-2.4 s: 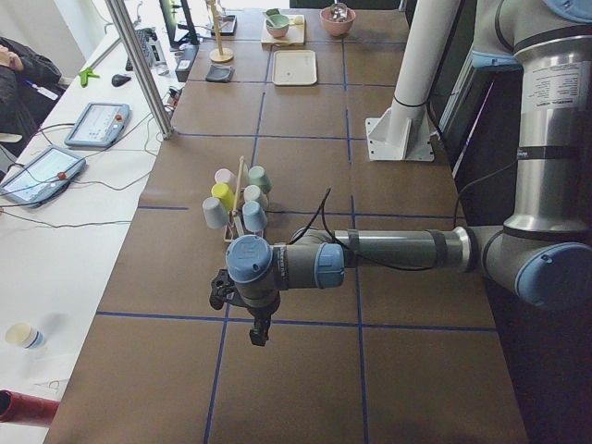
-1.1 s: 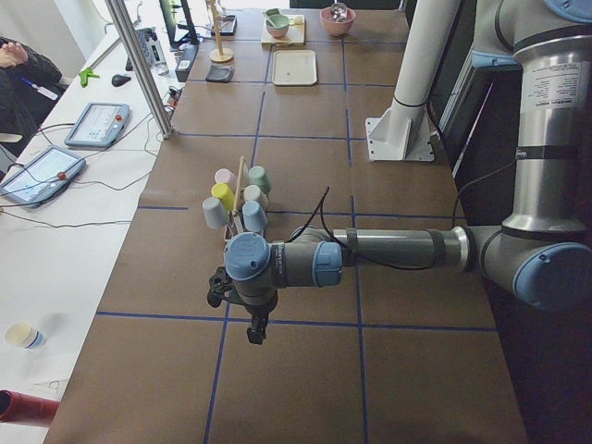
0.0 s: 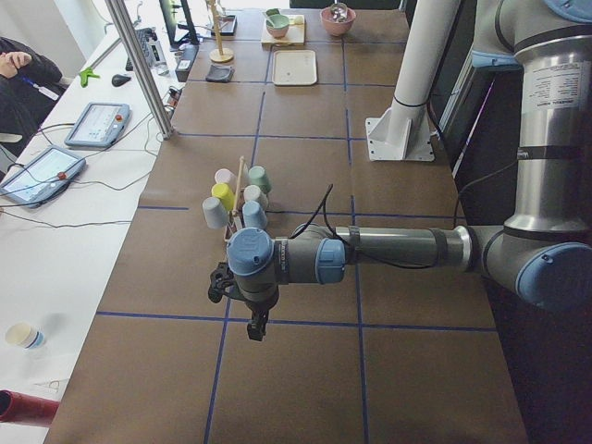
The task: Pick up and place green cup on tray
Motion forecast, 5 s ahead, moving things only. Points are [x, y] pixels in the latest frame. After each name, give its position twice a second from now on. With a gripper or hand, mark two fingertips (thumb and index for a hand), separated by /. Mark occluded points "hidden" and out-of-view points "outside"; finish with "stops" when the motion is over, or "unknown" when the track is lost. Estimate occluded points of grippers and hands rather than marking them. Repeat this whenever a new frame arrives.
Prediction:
hand on the left: [11, 57]/[20, 63] [15, 66]/[25, 74] [14, 62]/[23, 68] [11, 56]/[19, 60] [9, 51]/[16, 54] [11, 59]/[19, 62] [14, 66]/[23, 71] [11, 62]/[19, 66] stops
robot's right gripper: [293, 6]/[292, 1] [289, 11]/[289, 5] [289, 29]/[290, 23] [293, 43]/[294, 36] [296, 51]/[297, 43] [298, 54]/[298, 47] stops

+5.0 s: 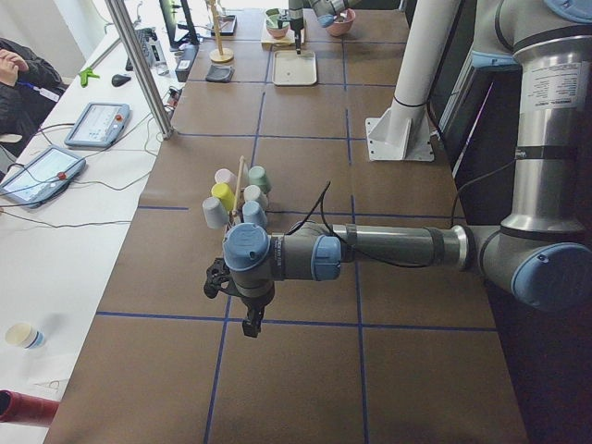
cream tray: [294, 68] [294, 68] [294, 68] [294, 68] [294, 68] [293, 68] [292, 70] [289, 83] [286, 98] [284, 113] [287, 124]
hand on the left: [9, 61]/[18, 67] [12, 60]/[15, 60] [15, 58]/[12, 54] [16, 58]/[12, 52] [13, 62]/[19, 64] [8, 64]/[19, 70] [3, 63]/[12, 70] [6, 65]/[14, 71] [9, 67]/[18, 71] [12, 69]/[22, 72] [13, 69]/[24, 72]
hand on the right: [11, 53]/[2, 53] [13, 56]/[4, 55] [15, 60]/[7, 57] [16, 63]/[9, 59] [15, 66]/[7, 61] [15, 67]/[6, 64] [16, 67]/[6, 70] [14, 62]/[5, 64] [12, 57]/[3, 57] [10, 52]/[1, 50] [11, 52]/[2, 51]
robot's right gripper: [299, 56]/[299, 51] [299, 56]/[299, 52] [299, 56]/[299, 52] [299, 56]/[299, 53] [299, 54]/[299, 54] [299, 54]/[299, 53] [296, 51]/[296, 51] [290, 52]/[290, 52] [287, 65]/[287, 65] [294, 94]/[294, 94] [304, 108]/[304, 108]

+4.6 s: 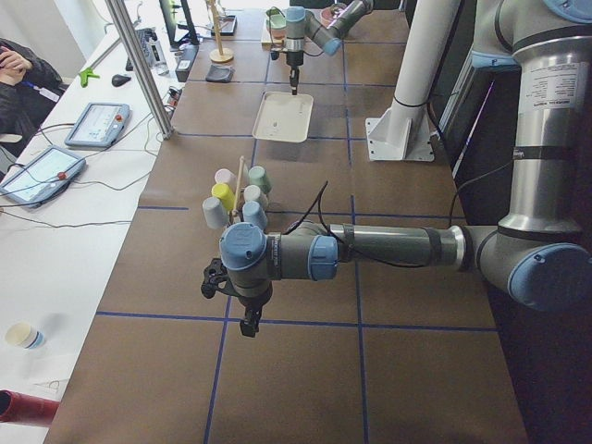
cream tray: [283, 117] [288, 126] [294, 135] stops
robot's left gripper: [255, 329]/[265, 296] [256, 330]/[266, 297] [256, 330]/[266, 297] [243, 316]/[255, 284] [226, 261]/[245, 235] [245, 213]/[267, 196] [257, 180]/[283, 176] [264, 163]/[290, 167] [276, 153]/[300, 168] [277, 145]/[296, 163] [273, 143]/[288, 160]
robot's right gripper: [296, 98]/[296, 98] [304, 109]/[304, 109] [304, 109]/[304, 108] [296, 102]/[299, 97] [284, 81]/[289, 76] [284, 62]/[288, 56] [287, 48]/[288, 40] [289, 35]/[287, 25] [291, 30]/[289, 22] stops

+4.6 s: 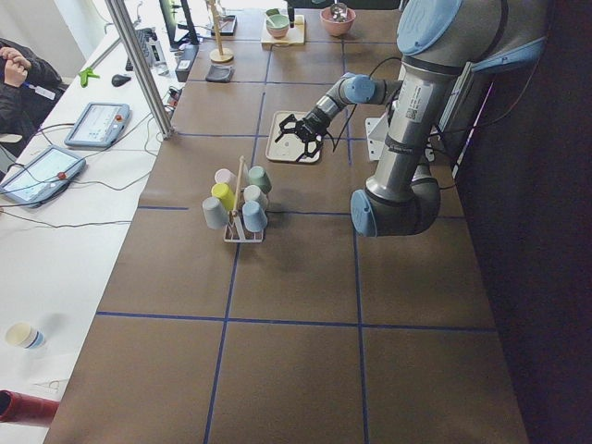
hand on the left: [17, 64]/[27, 70] [16, 63]/[25, 70] [15, 64]/[24, 70] [14, 66]/[23, 72] [13, 69]/[21, 74] [11, 66]/[19, 72] [9, 63]/[17, 70] [10, 65]/[19, 72] [13, 69]/[20, 76] [35, 103]/[44, 106] [39, 112]/[48, 113]
hand on the right: [10, 50]/[1, 51] [12, 51]/[3, 54] [13, 53]/[4, 57] [14, 55]/[5, 60] [16, 58]/[6, 64] [13, 53]/[5, 61] [9, 48]/[4, 57] [9, 49]/[4, 58] [14, 54]/[9, 61] [52, 84]/[49, 88] outside
robot's left gripper: [276, 144]/[294, 162] [272, 146]/[287, 162] [270, 157]/[283, 173] [266, 166]/[278, 181] [262, 174]/[275, 189] [257, 177]/[270, 192] [255, 178]/[268, 194] [253, 177]/[265, 193] [252, 178]/[263, 192] [251, 177]/[261, 189] [251, 172]/[261, 184]

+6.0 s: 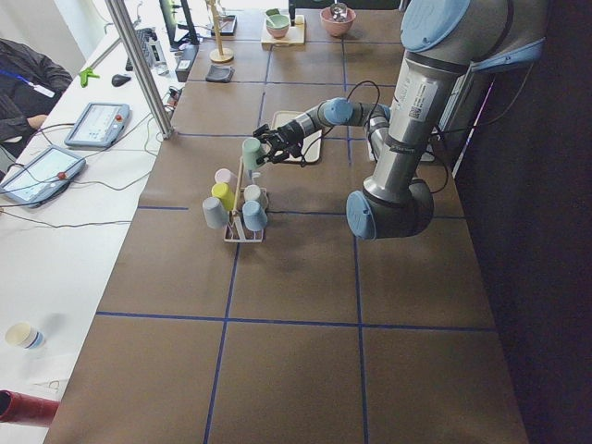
green cup: [253, 153] [263, 138] [274, 124] [275, 121] [277, 118] [278, 116] [282, 115] [284, 115] [284, 118] [284, 121] [285, 123]
robot's left gripper: [246, 148]/[256, 161] [249, 124]/[260, 140] [264, 122]/[278, 135] [271, 122]/[283, 128] [270, 122]/[281, 122] [273, 121]/[283, 116] [279, 118]/[290, 112] [279, 119]/[291, 113] [279, 123]/[291, 116] stops

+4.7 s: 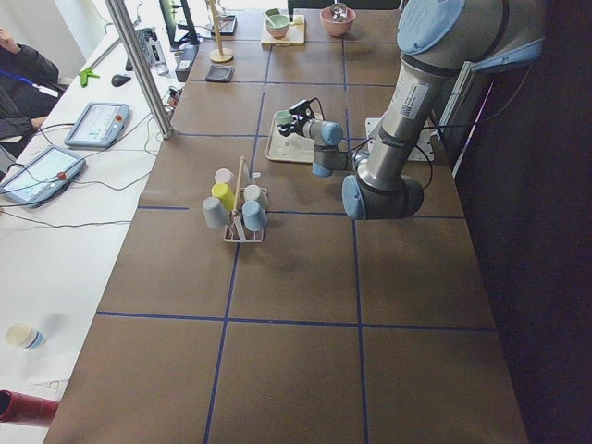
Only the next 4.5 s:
robot's left gripper: [280, 126]/[291, 119] [280, 127]/[291, 120] [279, 127]/[293, 117] [279, 123]/[294, 113] [277, 105]/[293, 95] [260, 97]/[276, 87] [233, 105]/[250, 93] [212, 156]/[227, 136] [218, 242]/[230, 215] [246, 299]/[255, 268]
robot's right gripper: [291, 24]/[290, 17] [291, 24]/[291, 17] [291, 24]/[291, 17] [291, 24]/[291, 17] [291, 24]/[290, 17] [290, 22]/[289, 16] [289, 21]/[289, 15] [288, 17]/[288, 11] [287, 12]/[288, 6] [288, 11]/[288, 5]

